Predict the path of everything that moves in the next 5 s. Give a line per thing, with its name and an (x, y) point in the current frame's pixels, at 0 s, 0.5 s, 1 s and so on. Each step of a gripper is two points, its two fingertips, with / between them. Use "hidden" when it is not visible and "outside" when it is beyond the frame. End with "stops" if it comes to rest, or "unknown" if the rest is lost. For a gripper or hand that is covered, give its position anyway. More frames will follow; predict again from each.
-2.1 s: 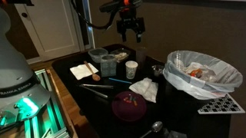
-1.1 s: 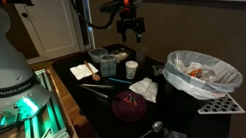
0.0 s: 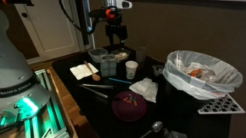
gripper: (122, 47)/(112, 44) (104, 55)/(102, 51) (105, 62)/(108, 56) (111, 72)/(112, 64) (106, 85)/(108, 77) (100, 95)/(104, 85) (99, 98)/(103, 89) (101, 99)/(105, 89) (104, 96)/(106, 91) (106, 95)/(107, 92) (108, 94)/(109, 91)

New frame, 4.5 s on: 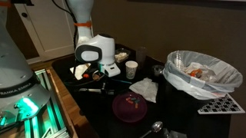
metal tongs with black tips: (102, 92) (102, 91) (101, 91) (101, 90) (101, 90) (102, 90) (102, 89) (103, 88) (105, 88) (108, 88) (110, 89)
purple plate: (130, 107) (130, 106) (129, 105) (130, 103) (132, 100) (135, 98) stops
crumpled white napkin: (145, 89) (145, 89) (146, 89) (146, 88) (147, 86) (148, 84) stops
colourful gummy candies: (133, 101) (133, 100) (132, 99) (132, 98) (133, 95) (133, 92) stops
gripper: (106, 95)/(107, 92) (108, 94)/(109, 91) (106, 93)/(107, 90) (105, 94)/(106, 90) (104, 96)/(106, 88) (105, 93)/(107, 89) (106, 93)/(107, 88) (107, 92)/(108, 87) (109, 92)/(110, 87) (112, 92)/(113, 87) (113, 94)/(114, 88)

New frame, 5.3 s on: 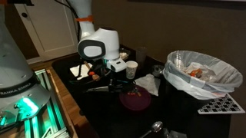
metal tongs with black tips: (110, 89) (112, 88) (111, 89) (108, 90) (106, 90) (109, 87) (110, 90) (111, 92) (112, 93) (113, 93) (114, 94)
gripper: (113, 93)/(114, 87) (115, 92)/(116, 86) (115, 92)/(115, 88) (109, 93)/(110, 90) (109, 94)/(109, 90) (113, 90)/(113, 86) (113, 93)/(112, 89) (115, 95)/(115, 91) (116, 96)/(116, 91) (116, 96)/(115, 91) (117, 99)/(116, 91)

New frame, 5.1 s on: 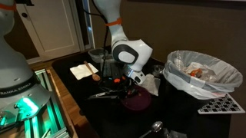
gripper: (117, 99)/(116, 91) (117, 99)/(116, 91) (117, 99)/(115, 92) (118, 101)/(115, 90) (121, 96)/(116, 87) (122, 92)/(117, 84) (124, 92)/(120, 84) (125, 93)/(122, 84) (126, 92)/(123, 83) (123, 92)/(120, 83) (123, 92)/(120, 83)

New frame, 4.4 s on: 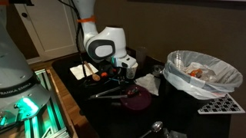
gripper: (123, 92)/(121, 83) (123, 92)/(120, 83) (123, 90)/(121, 85) (123, 87)/(123, 87) (124, 87)/(123, 86) (126, 83)/(125, 83) (125, 84)/(124, 84) (125, 86)/(124, 85) (124, 88)/(123, 87) (126, 88)/(125, 87) (124, 88)/(123, 87)

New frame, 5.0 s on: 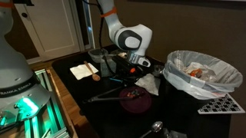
metal tongs with black tips: (115, 95) (116, 97) (117, 99) (117, 103) stops
gripper: (124, 88)/(123, 87) (123, 92)/(122, 91) (123, 94)/(122, 93) (125, 95)/(123, 93) (128, 96)/(121, 90) (134, 85)/(123, 80) (129, 82)/(120, 79) (125, 87)/(117, 81) (124, 96)/(116, 87) (122, 104)/(116, 94) (121, 107)/(115, 95)

